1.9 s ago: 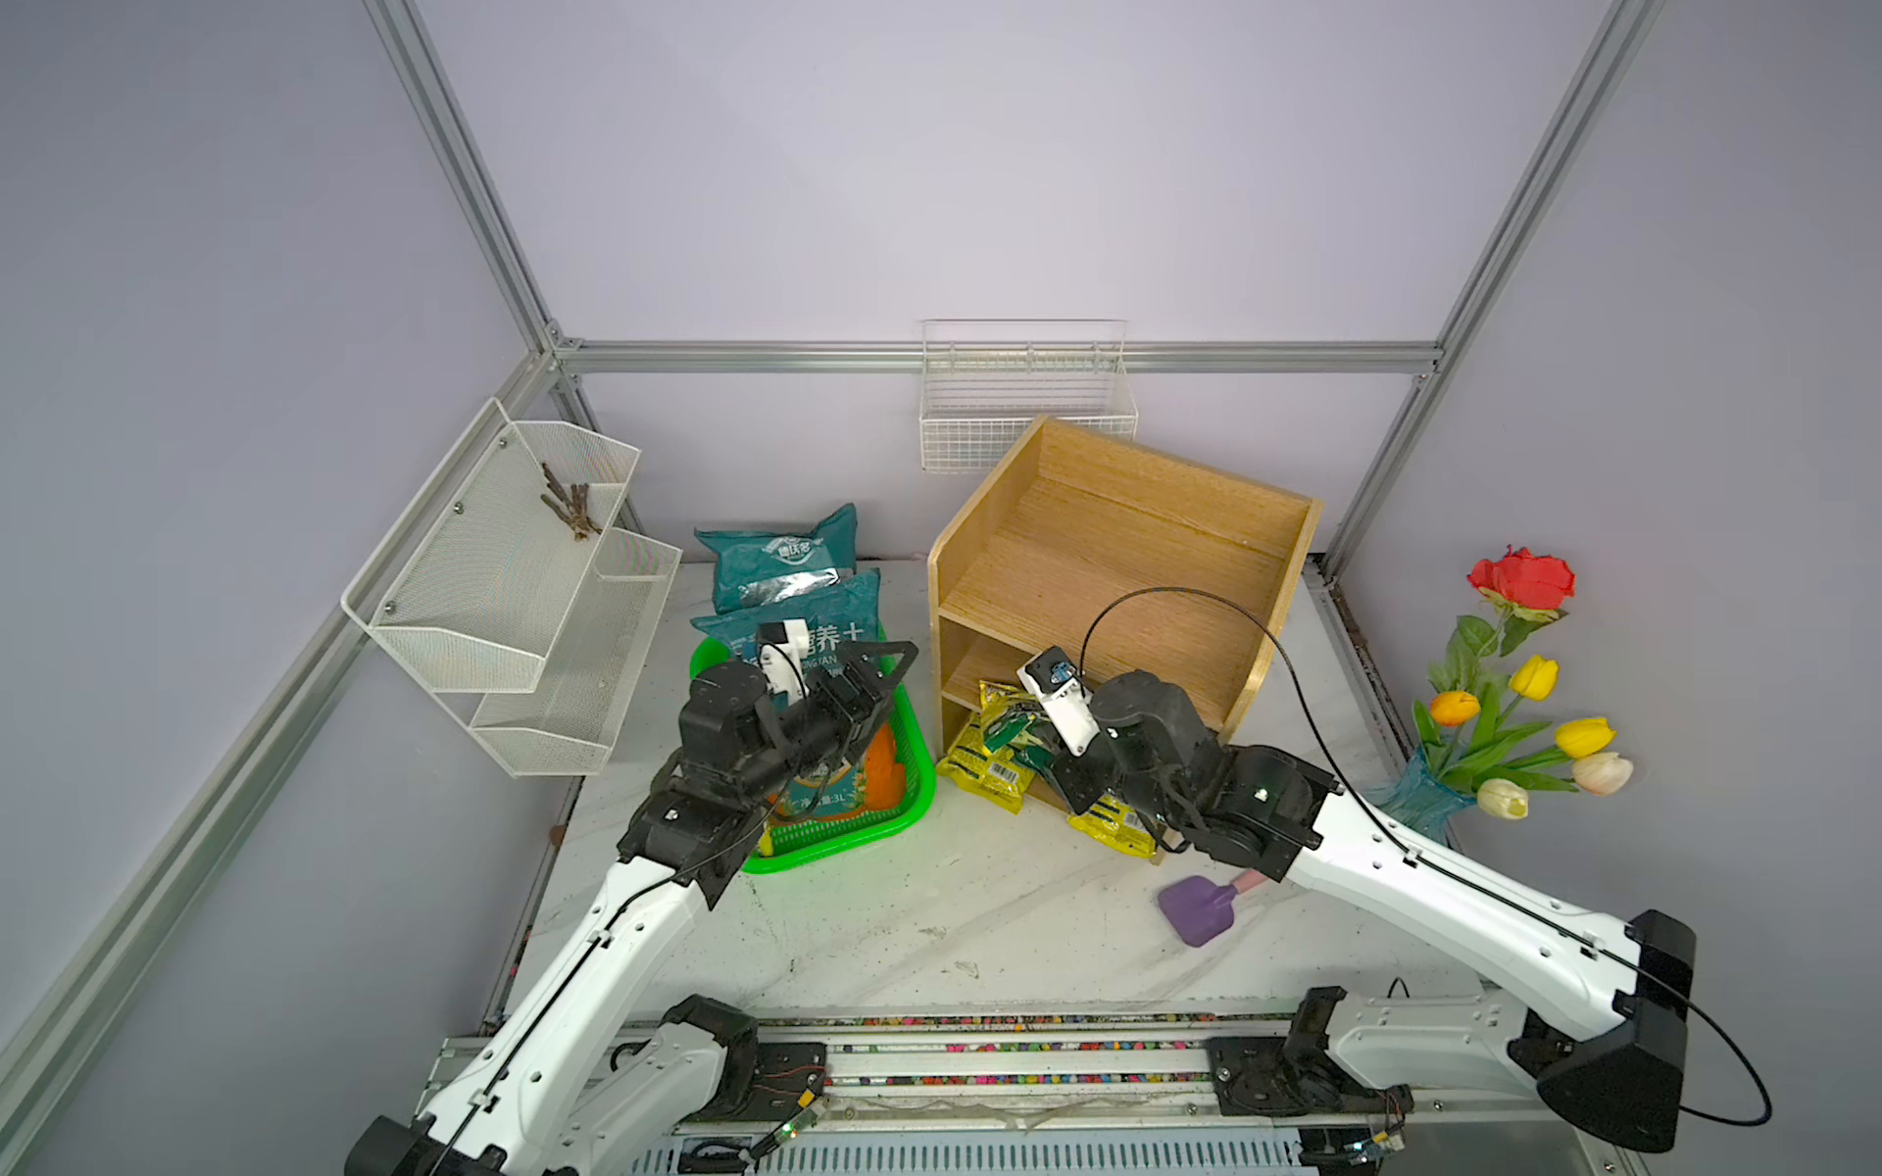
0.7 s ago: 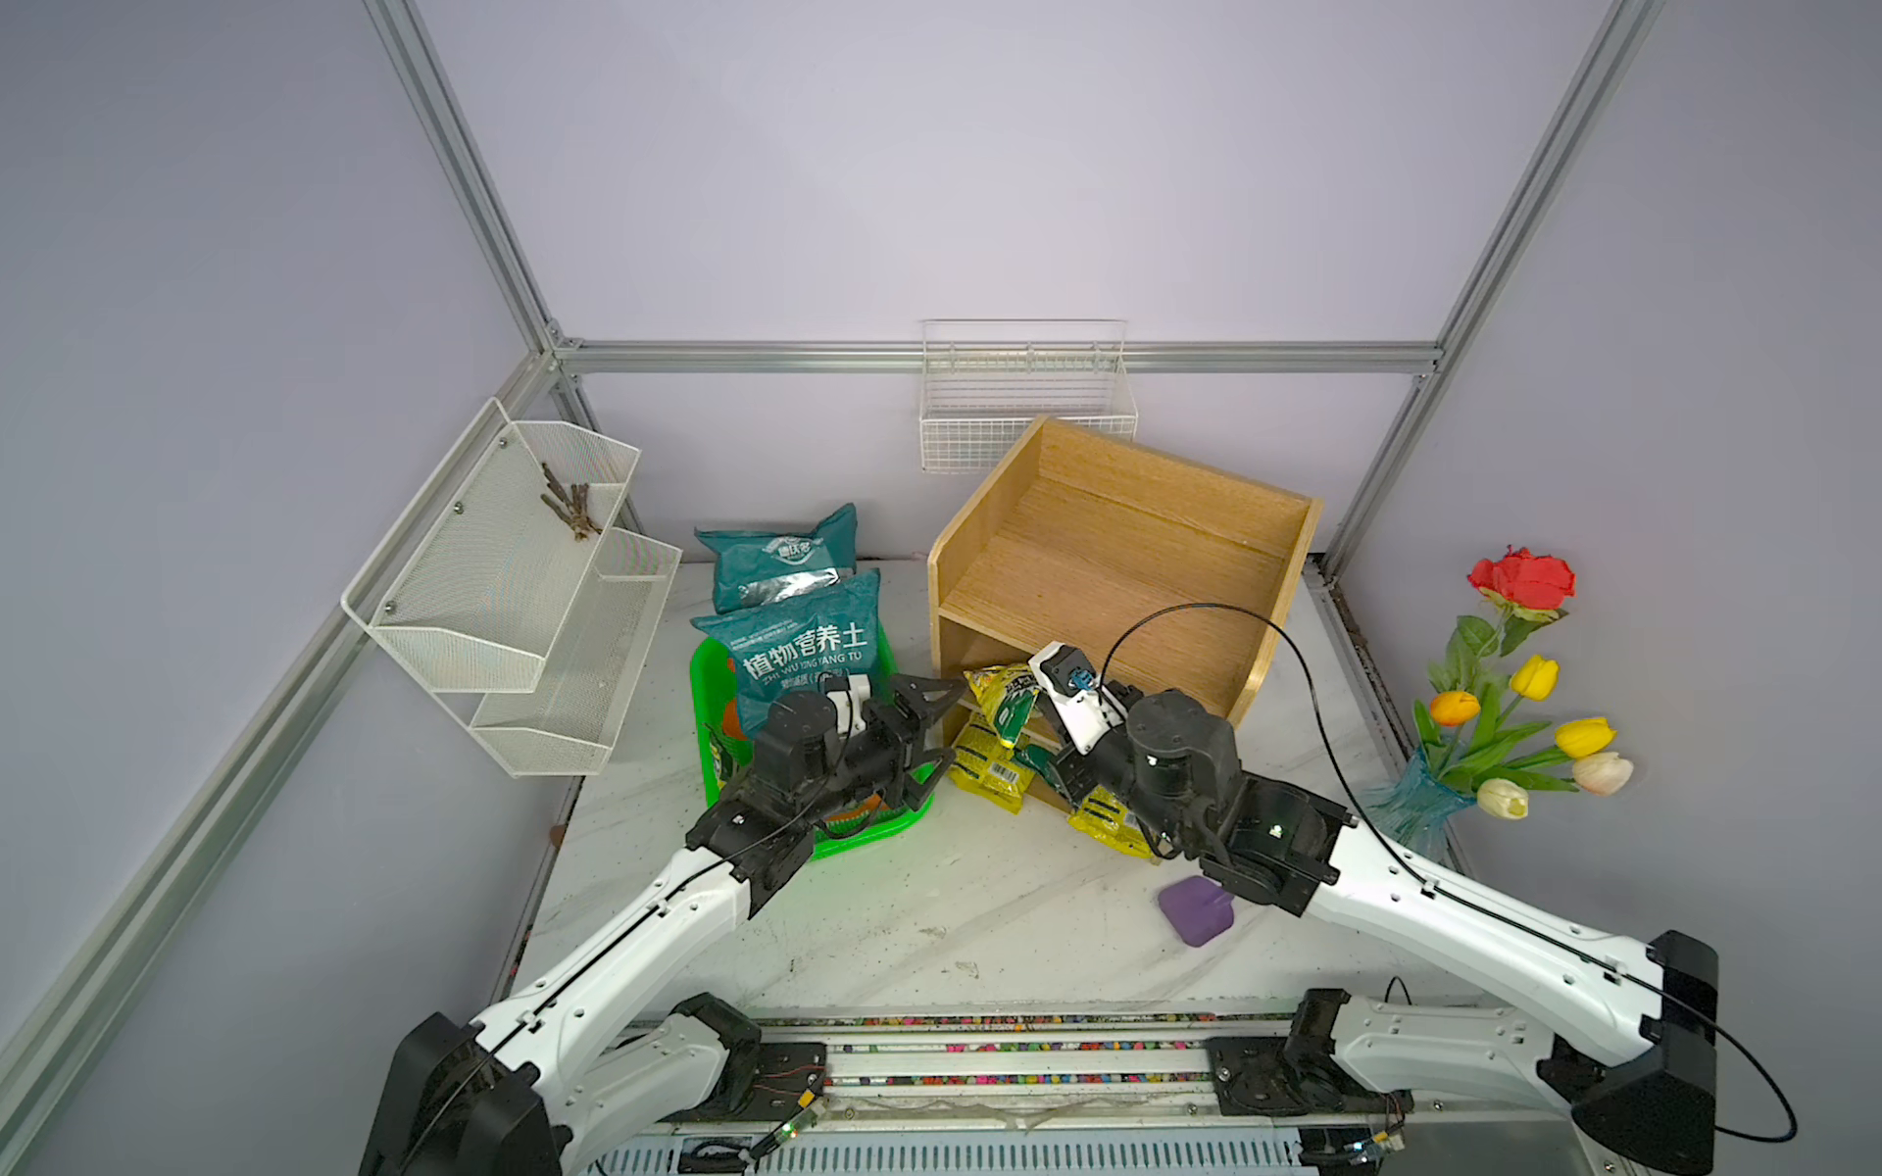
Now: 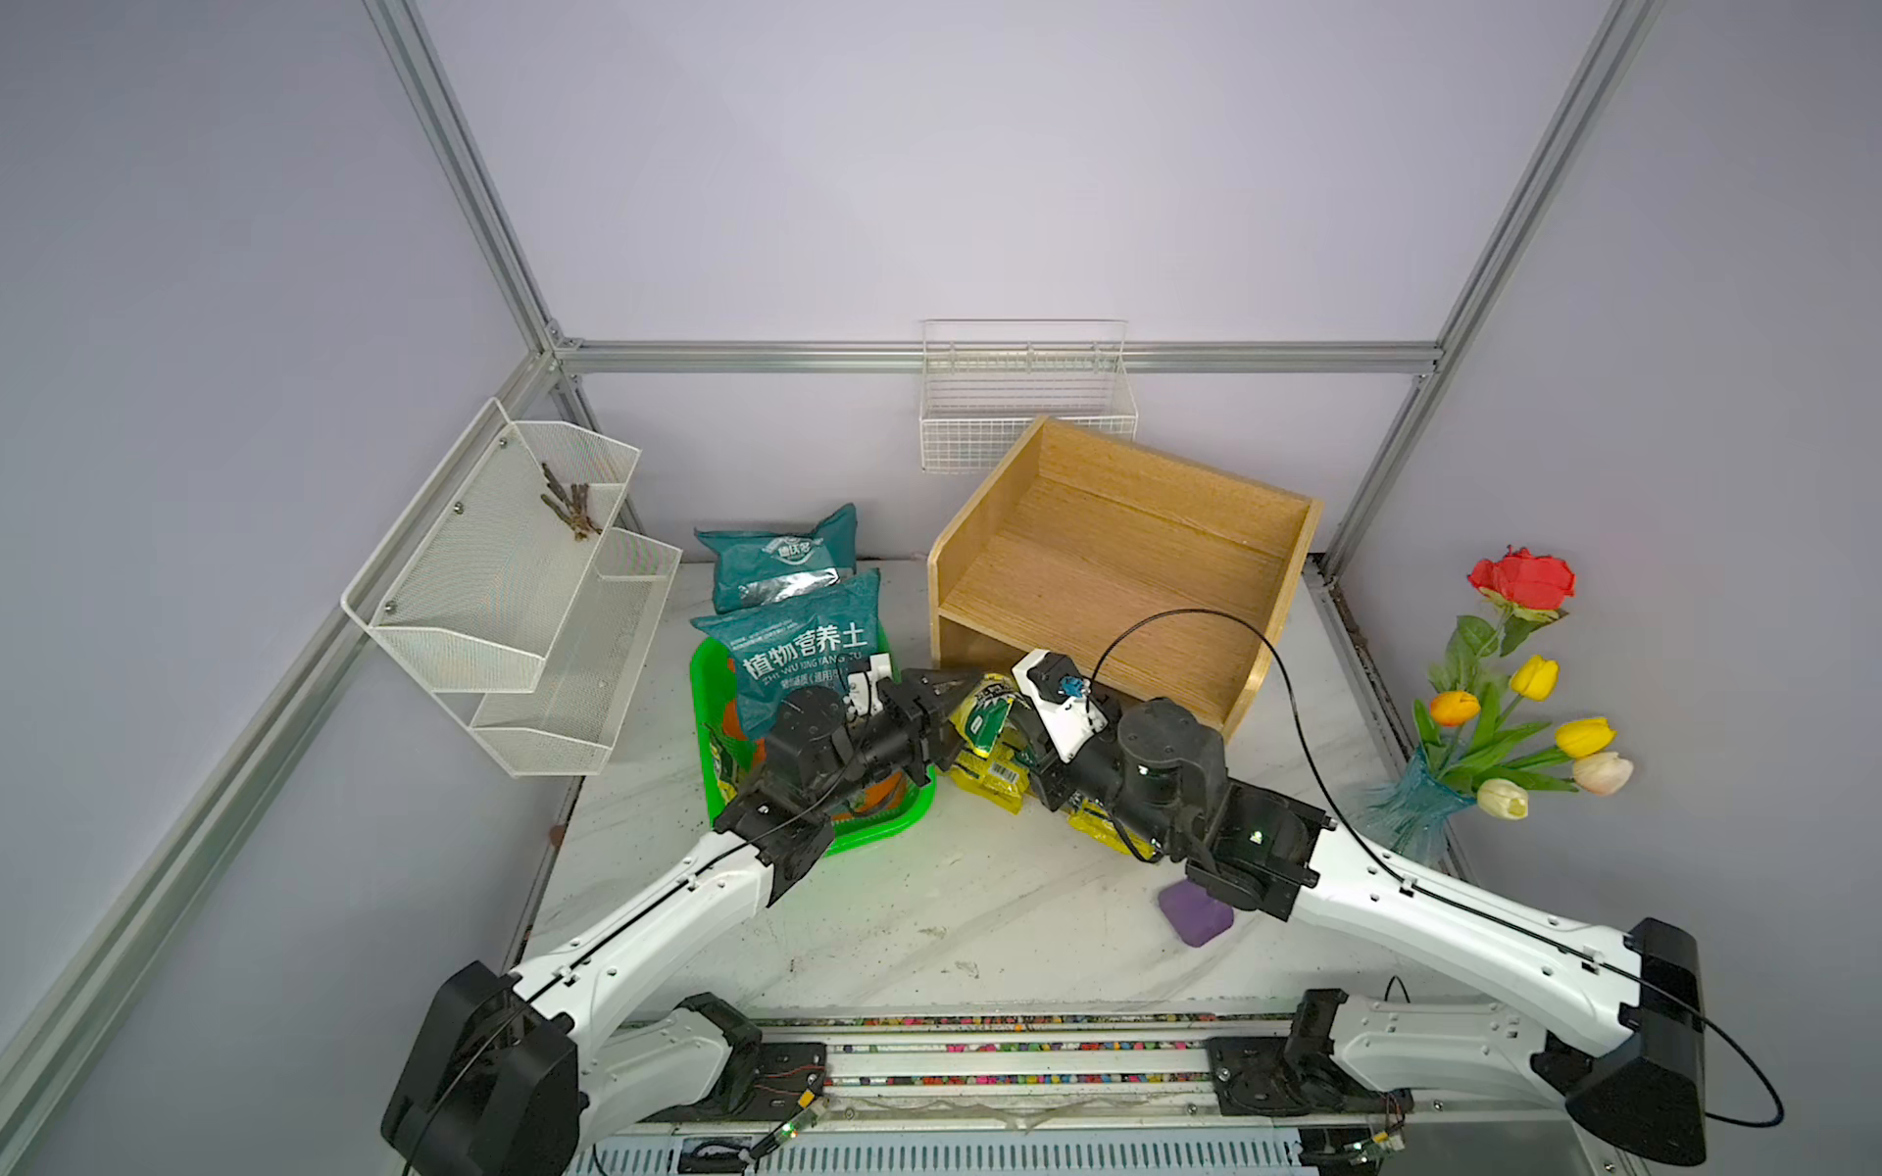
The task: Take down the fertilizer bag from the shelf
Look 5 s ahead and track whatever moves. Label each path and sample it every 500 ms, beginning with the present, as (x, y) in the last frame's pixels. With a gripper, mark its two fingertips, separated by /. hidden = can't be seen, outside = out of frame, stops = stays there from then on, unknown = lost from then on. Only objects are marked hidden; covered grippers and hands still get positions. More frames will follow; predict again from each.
green and yellow fertilizer bag: (994, 717) (959, 726) (823, 747) hidden (750, 806) stops
robot's left gripper: (984, 708)/(981, 674) (946, 709)/(948, 704) (821, 716)/(829, 715) (768, 720)/(775, 721) (743, 744)/(750, 742) (734, 761)/(780, 753) (693, 702)/(776, 678) (745, 678)/(813, 647) (748, 699)/(813, 665) stops
robot's right gripper: (1004, 705)/(1010, 700) (981, 734)/(1036, 684) (1000, 726)/(1067, 676) (989, 734)/(1053, 683) (992, 733)/(1057, 682) (1006, 731)/(1075, 680) (997, 767)/(1056, 709) (992, 826)/(1038, 769) (1008, 801)/(1038, 761) (1025, 784)/(1054, 749) (1040, 772)/(1067, 744)

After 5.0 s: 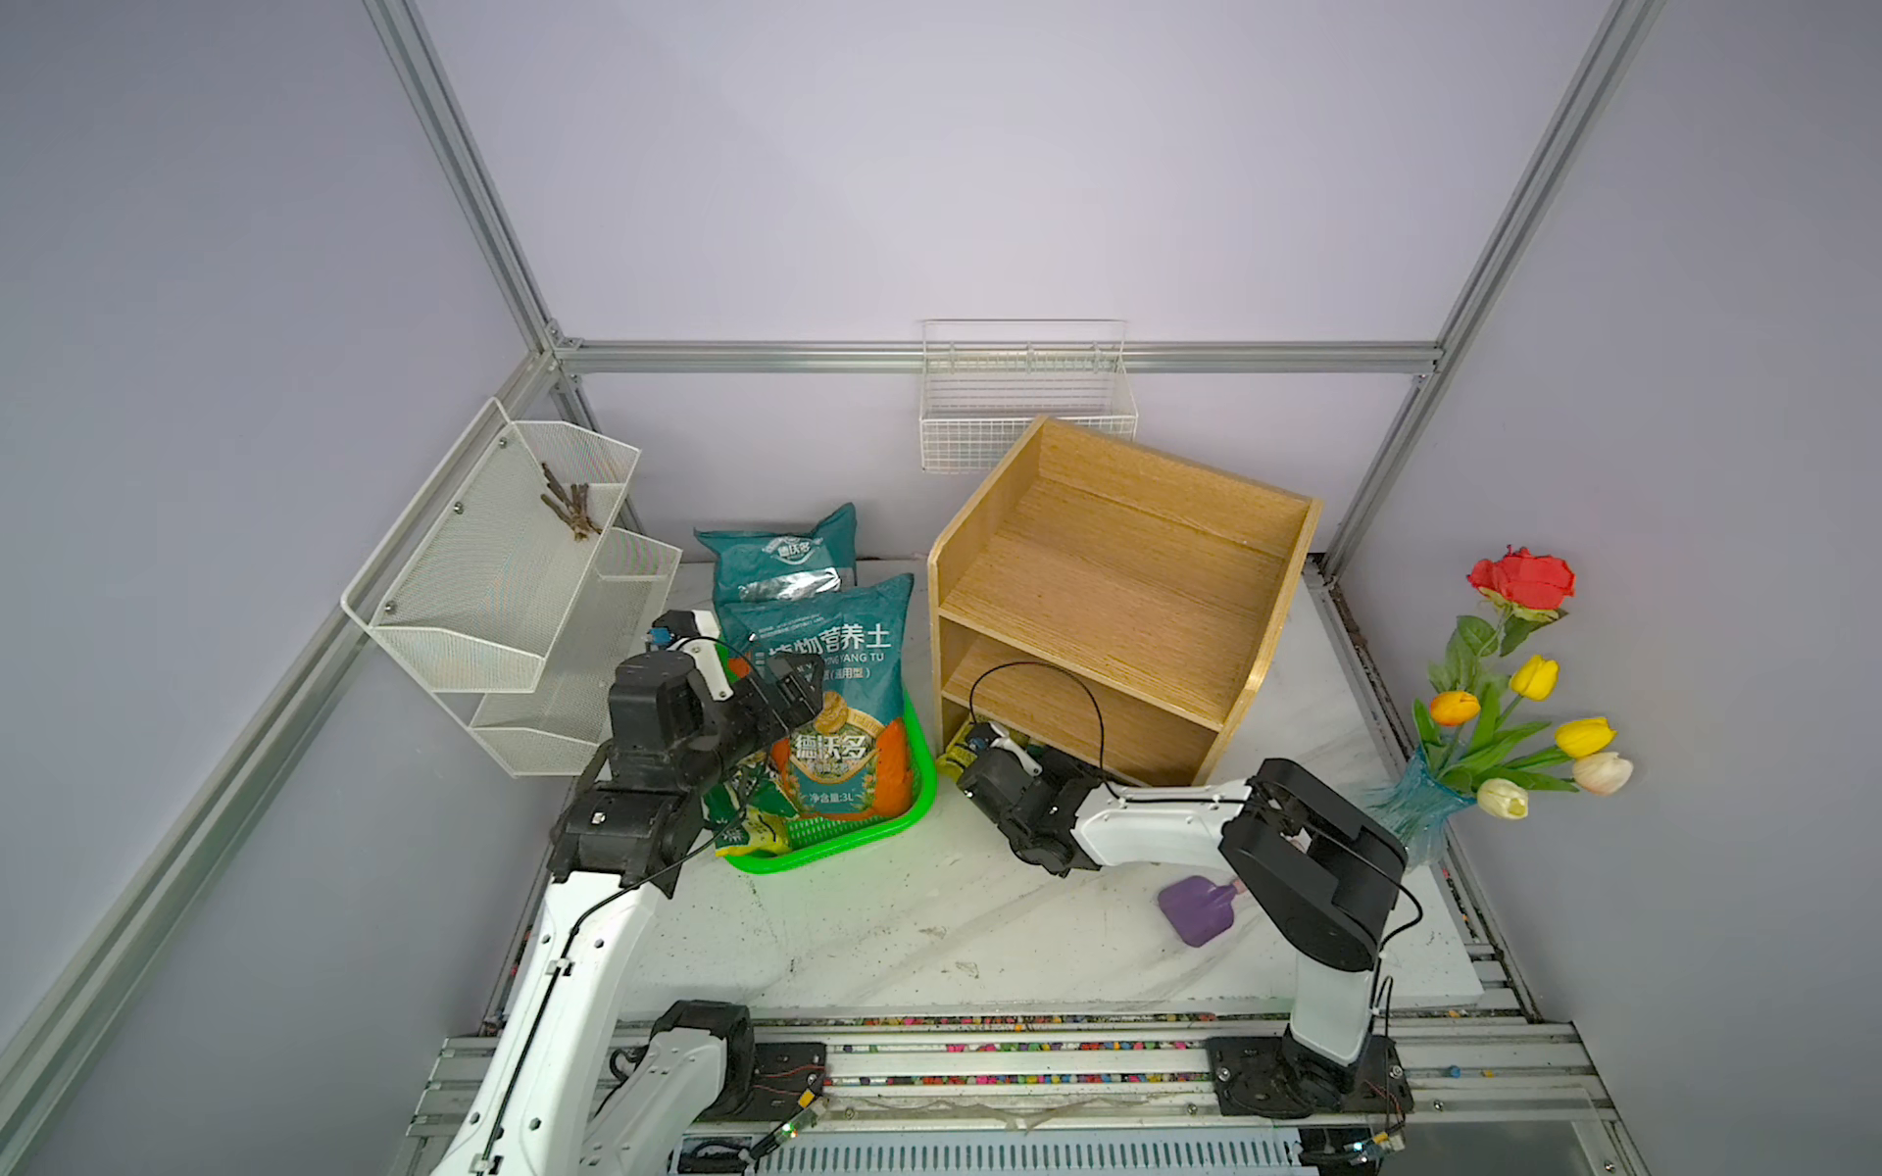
yellow fertilizer bag: (982, 761) (982, 761) (982, 761) (966, 760) (917, 744) (892, 735) (890, 733) (869, 730) (827, 757) (789, 796) (806, 779)
robot's left gripper: (759, 694)/(821, 660) (767, 698)/(826, 661) (774, 696)/(831, 660) (784, 709)/(841, 674) (806, 740)/(844, 681) (843, 743)/(860, 672) (861, 729)/(870, 685) (858, 715)/(859, 711) (791, 716)/(795, 713) (786, 739)/(791, 738) (814, 734)/(819, 737)
robot's right gripper: (1040, 772)/(1067, 744) (1054, 759)/(1059, 754) (1050, 762)/(1056, 756) (1006, 776)/(1013, 769) (937, 744)/(942, 736) (912, 751)/(917, 743) (914, 748)/(920, 740) (898, 752)/(913, 727) (924, 764)/(977, 700) (957, 774)/(1011, 714) (958, 774)/(1012, 714)

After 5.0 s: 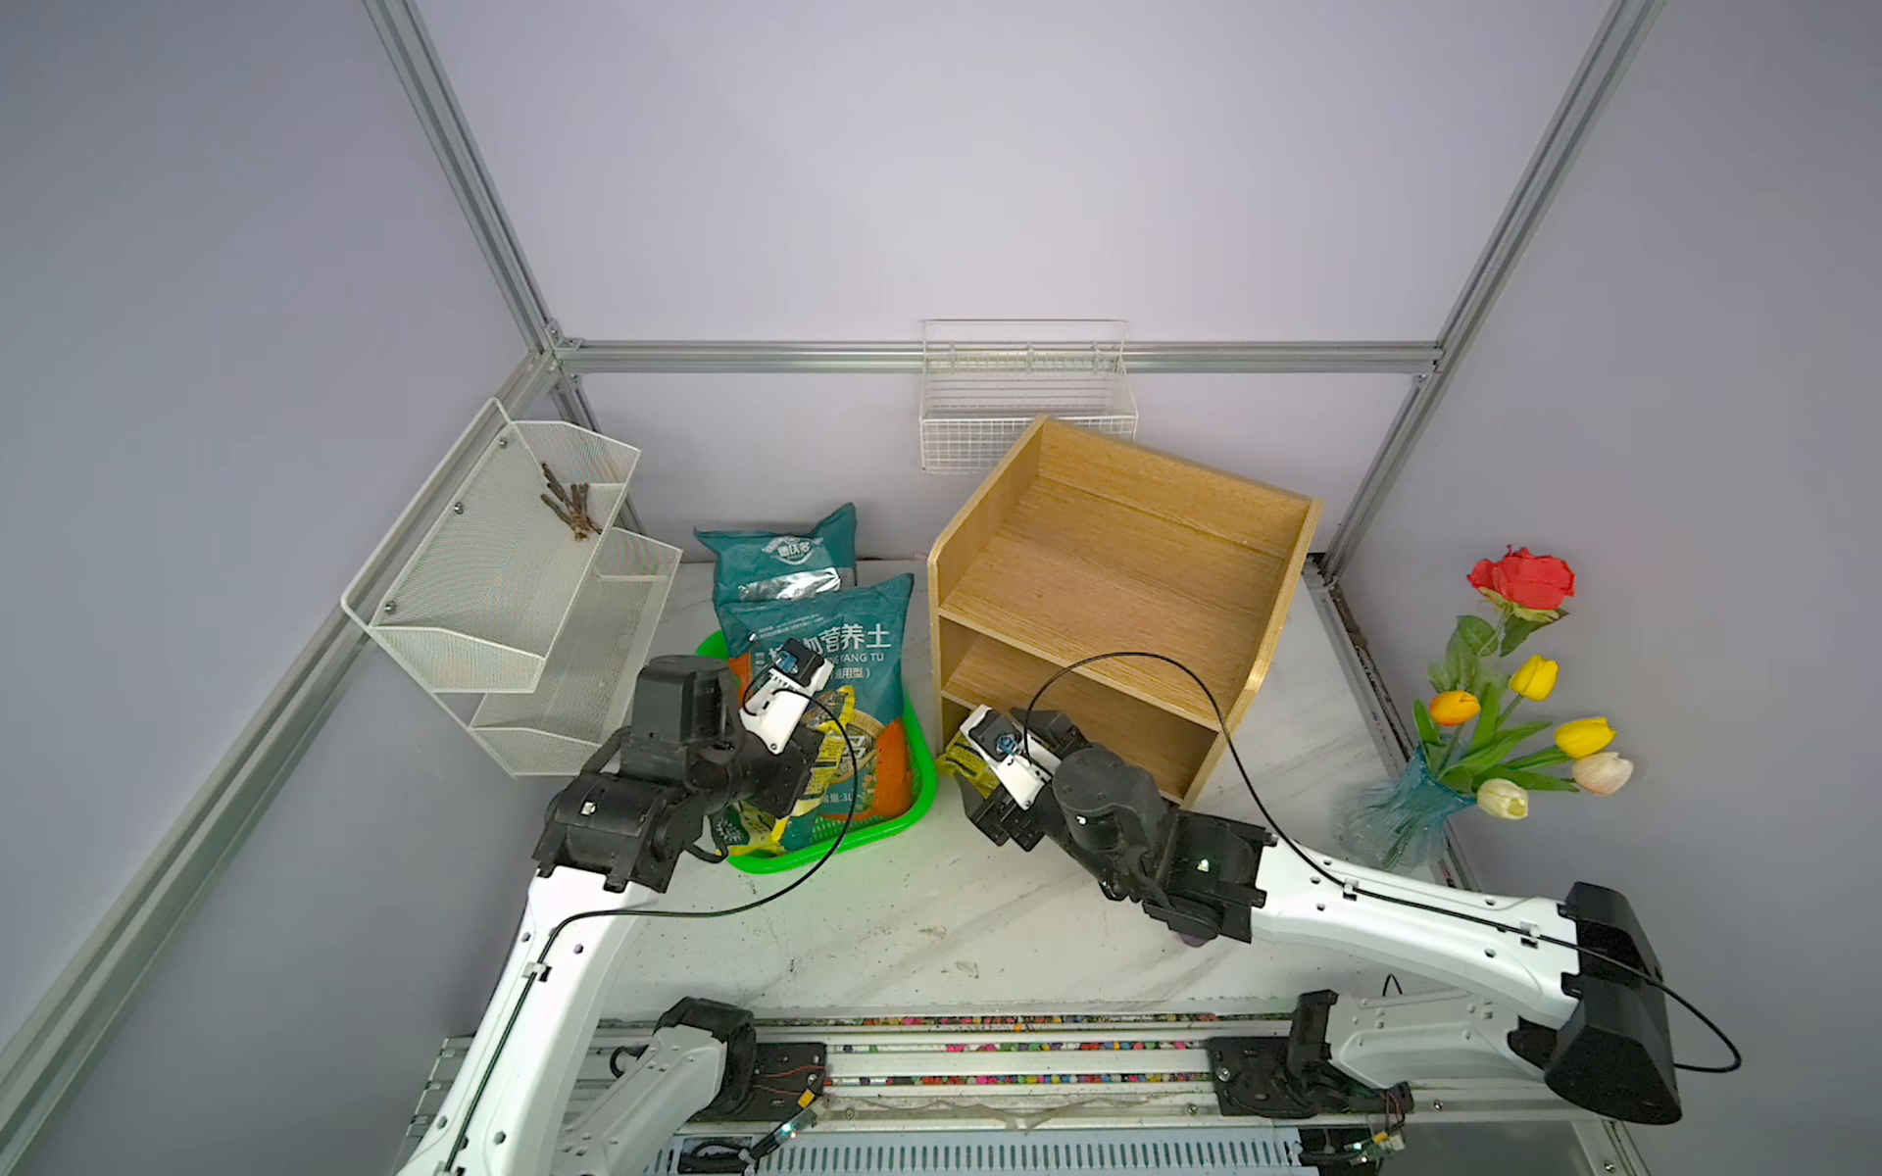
yellow fertilizer bag: (806, 779) (826, 797) (839, 803) stops
robot's left gripper: (814, 734)/(819, 737) (841, 769)/(844, 773) (809, 753)/(813, 757) (875, 793)/(880, 799) (856, 761)/(911, 805) (771, 675)/(860, 686) (758, 746)/(840, 726) (765, 764)/(842, 735) (795, 765)/(867, 736) (839, 765)/(900, 729) (907, 788)/(935, 722)
robot's right gripper: (958, 774)/(1012, 714) (956, 774)/(1011, 713) (960, 771)/(1015, 711) (967, 765)/(1025, 707) (985, 767)/(1046, 708) (976, 809)/(1024, 742) (963, 807)/(995, 743) (981, 775)/(996, 747) (993, 754)/(994, 753) (1015, 756)/(1017, 754) (989, 733)/(991, 731)

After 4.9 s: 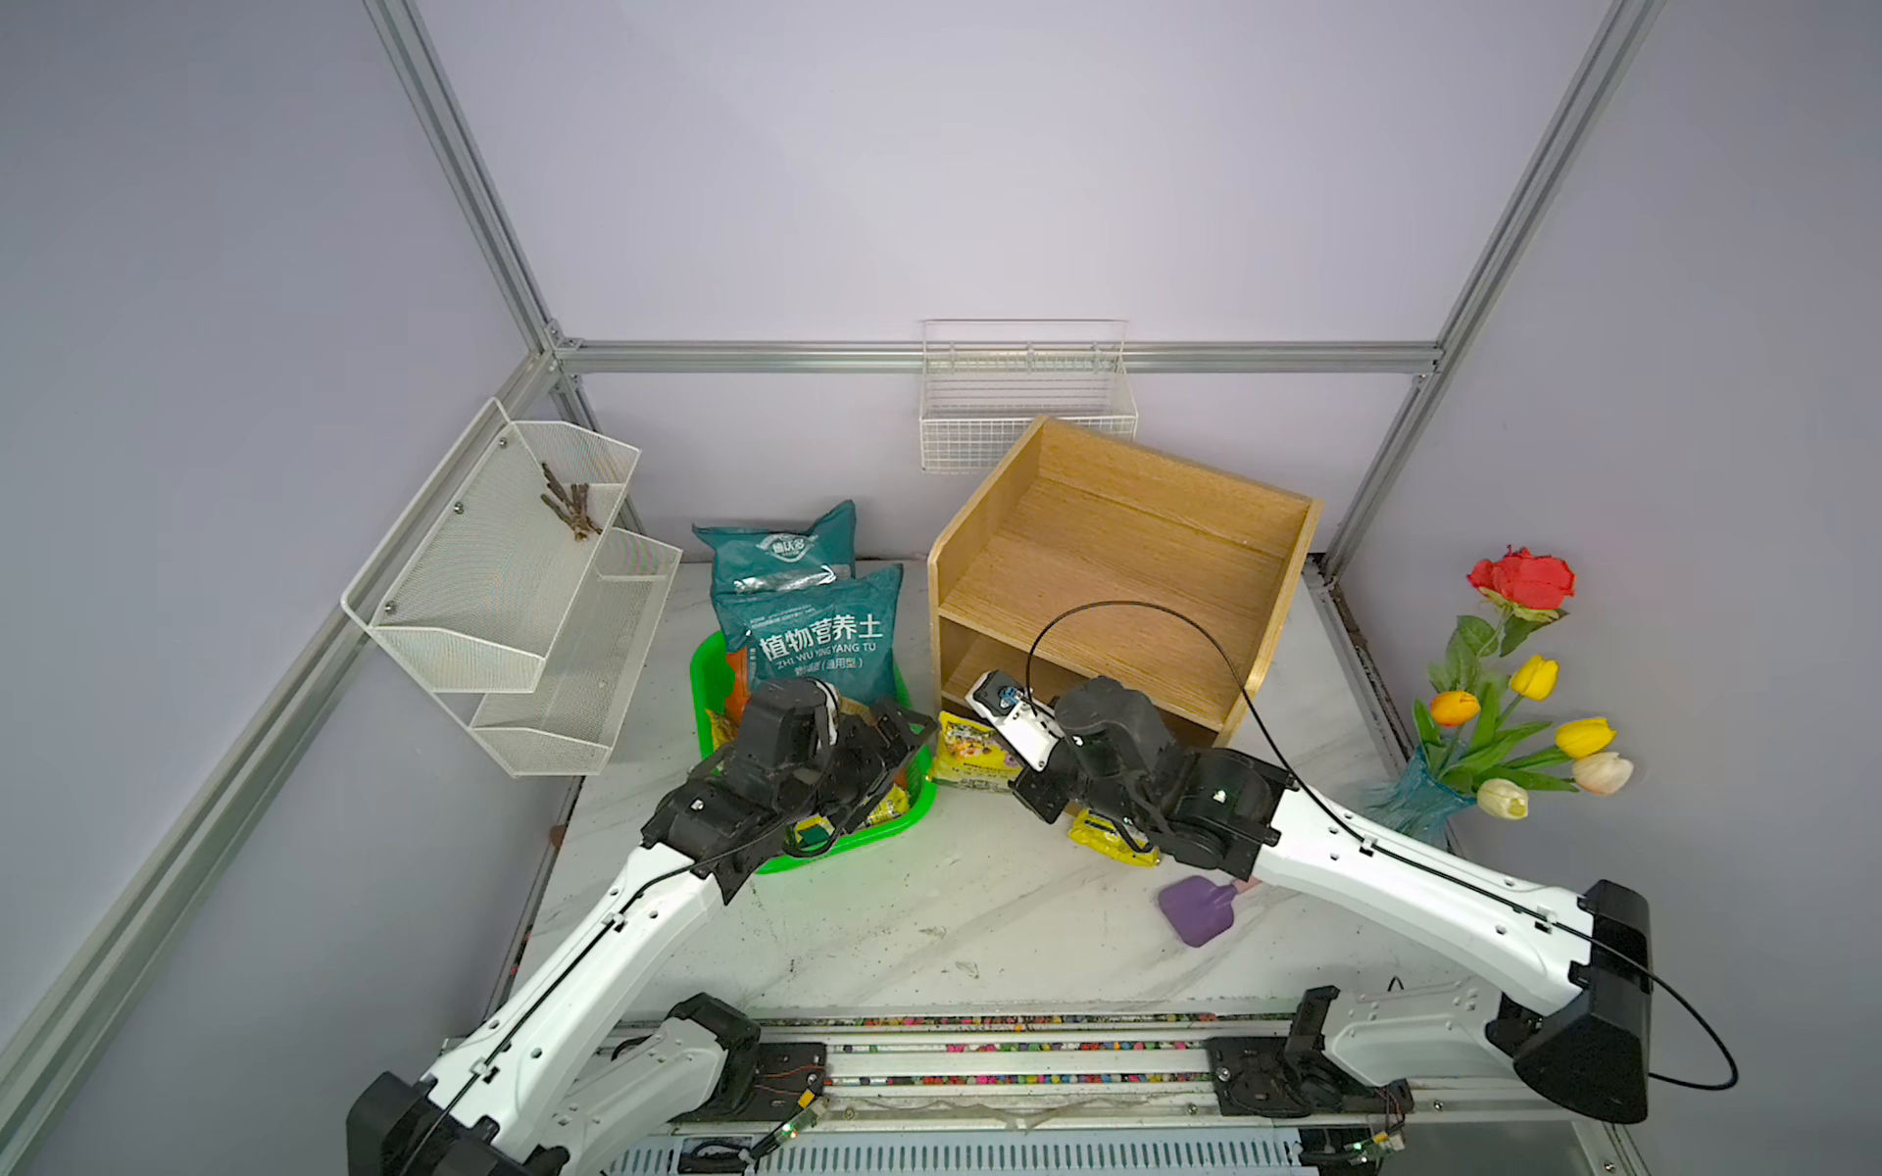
yellow fertilizer bag: (979, 756) (947, 761) (920, 750) (897, 764) (789, 799) (764, 806) (768, 803) (775, 800) (778, 793) (778, 779) (775, 771)
robot's left gripper: (891, 780)/(933, 724) (904, 788)/(893, 710) (927, 776)/(911, 709) (883, 756)/(880, 743) (763, 725)/(775, 715) (753, 745)/(768, 741) (760, 750)/(774, 745) (763, 759)/(775, 752) (732, 805)/(805, 768) (718, 720)/(794, 678) (758, 744)/(816, 700)
robot's right gripper: (996, 737)/(997, 735) (969, 740)/(970, 738) (944, 742)/(946, 739) (920, 765)/(956, 705) (937, 758)/(994, 684) (942, 760)/(1000, 687) (951, 764)/(1008, 692) (966, 776)/(1020, 704) (996, 803)/(1047, 732) (1020, 825)/(1062, 760) (1054, 849)/(1084, 784)

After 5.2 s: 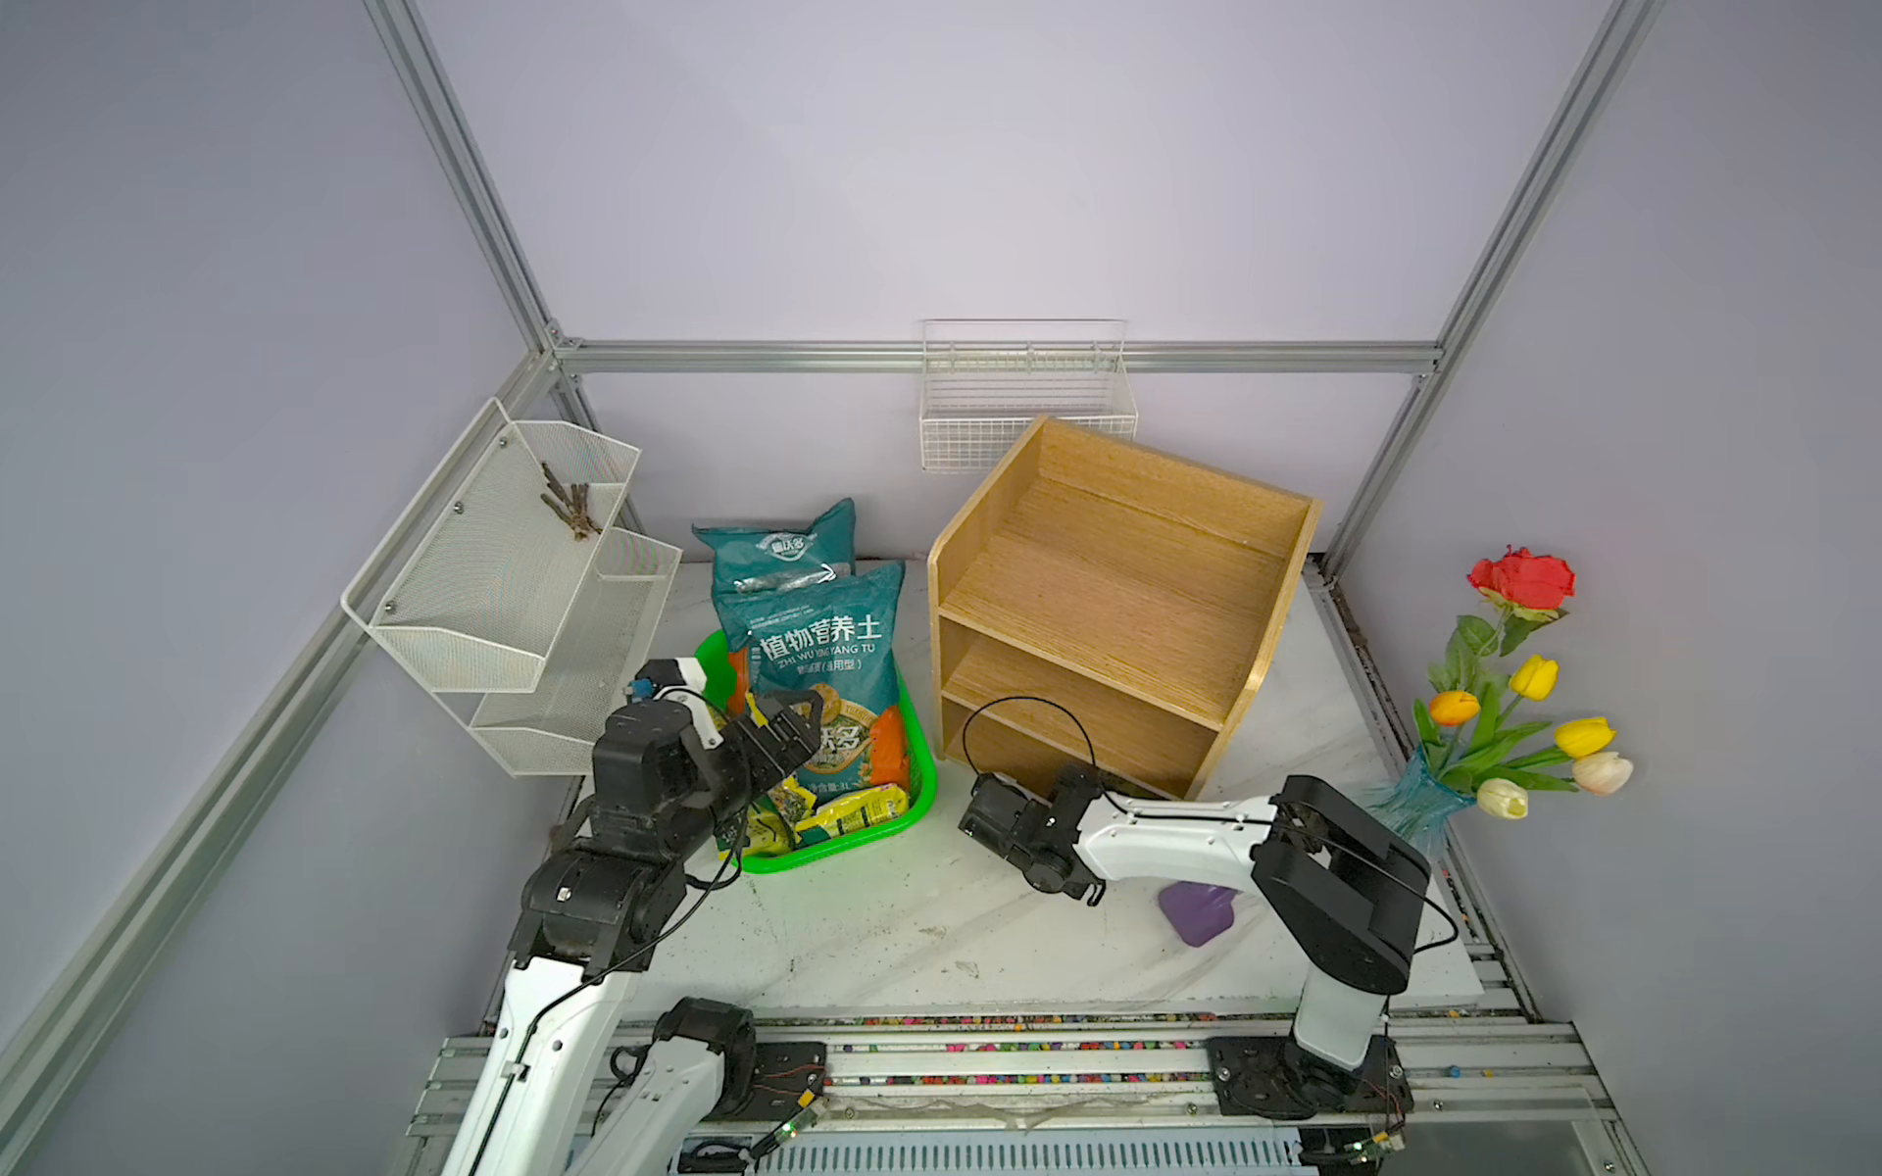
yellow fertilizer bag: hidden hidden hidden (1020, 816) (980, 777) (955, 742) (930, 731) (861, 724) (712, 729) (685, 735) (724, 761)
robot's left gripper: (761, 742)/(818, 697) (762, 748)/(817, 702) (767, 749)/(821, 704) (808, 754)/(860, 721) (890, 800)/(952, 824) (923, 746)/(995, 784) (944, 734)/(946, 735) (863, 742)/(864, 742) (750, 732)/(752, 732) (726, 732)/(728, 732) (782, 703)/(784, 703)
robot's right gripper: (1059, 840)/(1089, 777) (1075, 818)/(1083, 803) (1060, 789)/(1061, 787) (1029, 755)/(1031, 753) (957, 695)/(959, 693) (937, 667)/(939, 666) (936, 650)/(938, 649) (884, 686)/(947, 648) (903, 708)/(966, 668) (913, 711)/(976, 671) (919, 714)/(983, 673)

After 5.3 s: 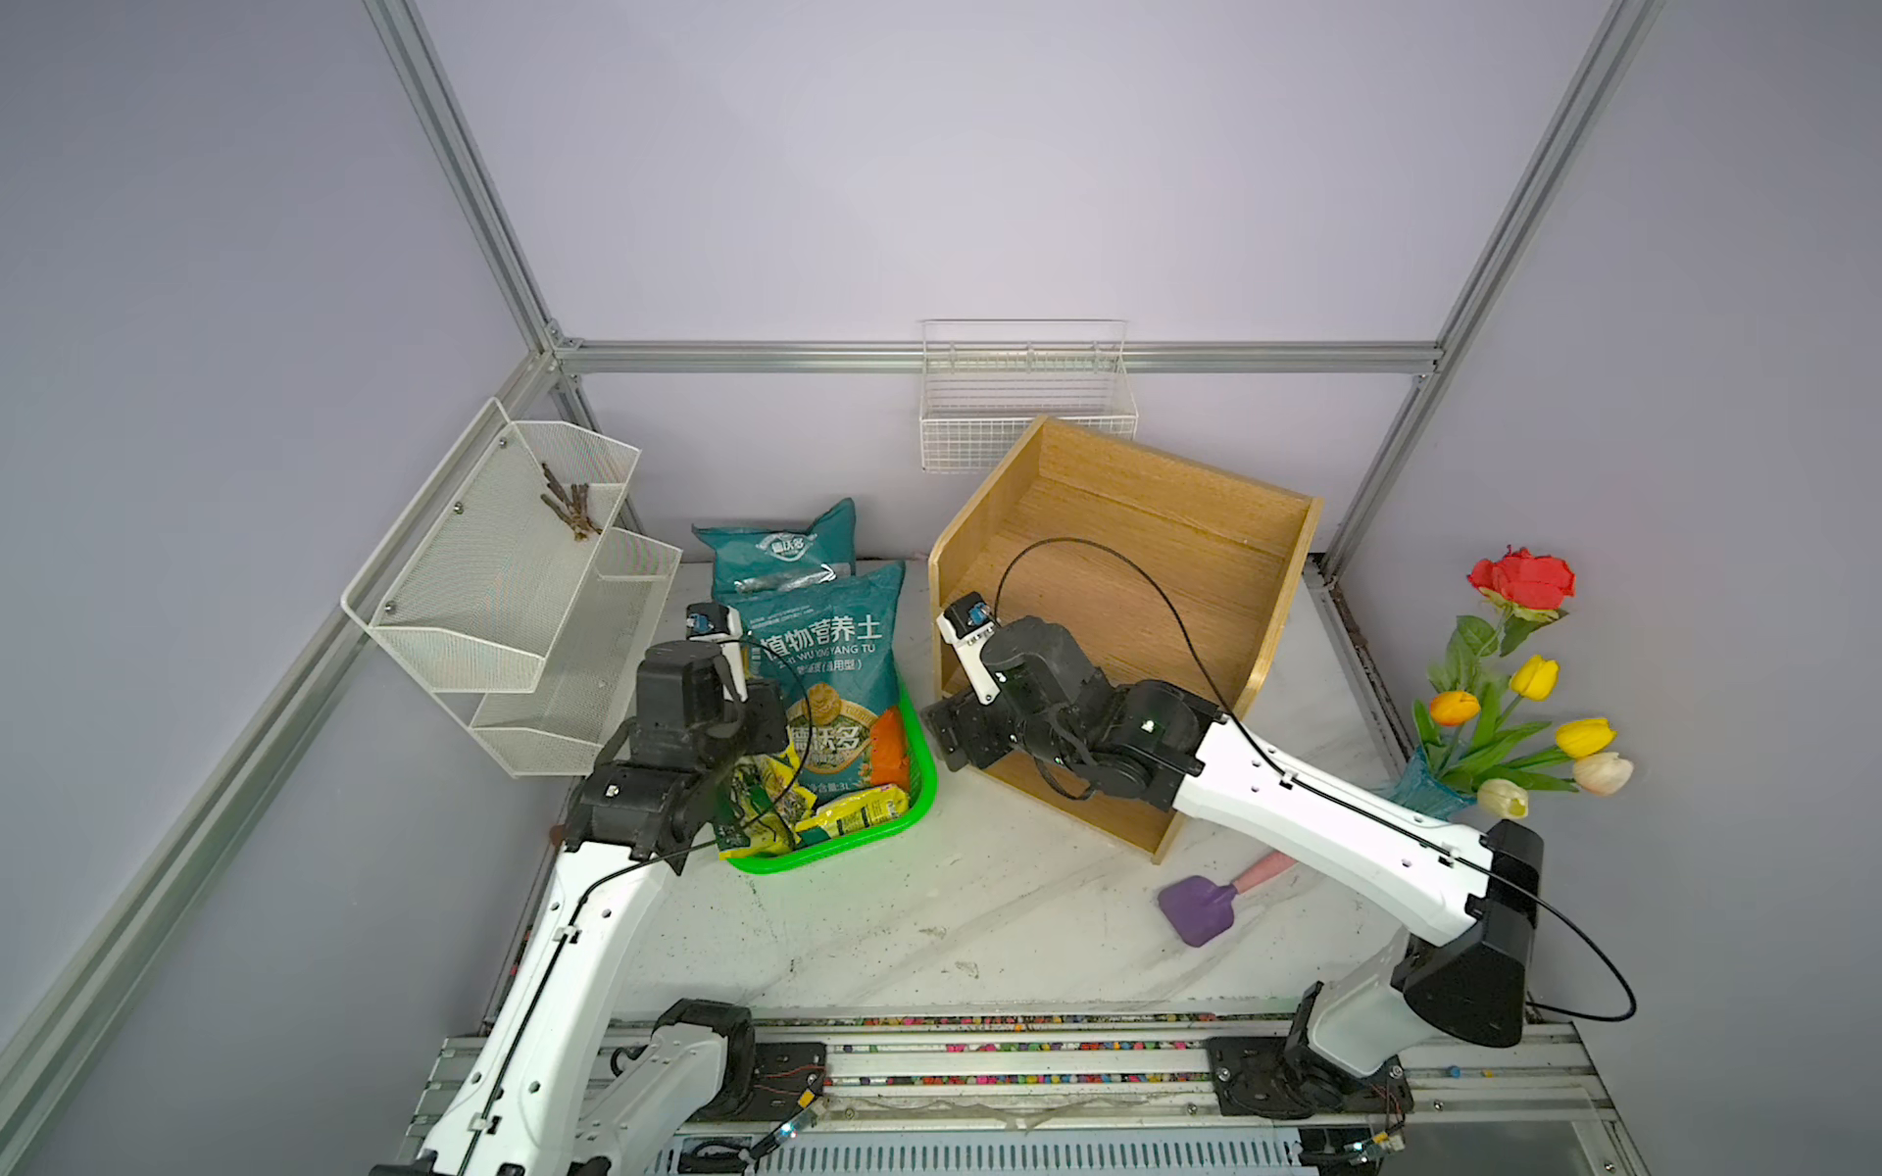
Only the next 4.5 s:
robot's left gripper: (762, 688)/(764, 688) (754, 690)/(756, 690) (757, 709)/(758, 709) (723, 717)/(771, 705) (688, 688)/(766, 669) (723, 722)/(799, 724) (717, 702)/(791, 700) (716, 701)/(787, 693) (709, 698)/(780, 690) (697, 693)/(770, 682)
robot's right gripper: (923, 716)/(987, 675) (925, 718)/(989, 676) (929, 717)/(992, 674) (942, 723)/(1006, 680) (991, 726)/(1060, 681) (1078, 774)/(1150, 739) (1173, 783)/(1238, 775) (1229, 756)/(1307, 763) (1250, 703)/(1322, 722) (1236, 704)/(1305, 720)

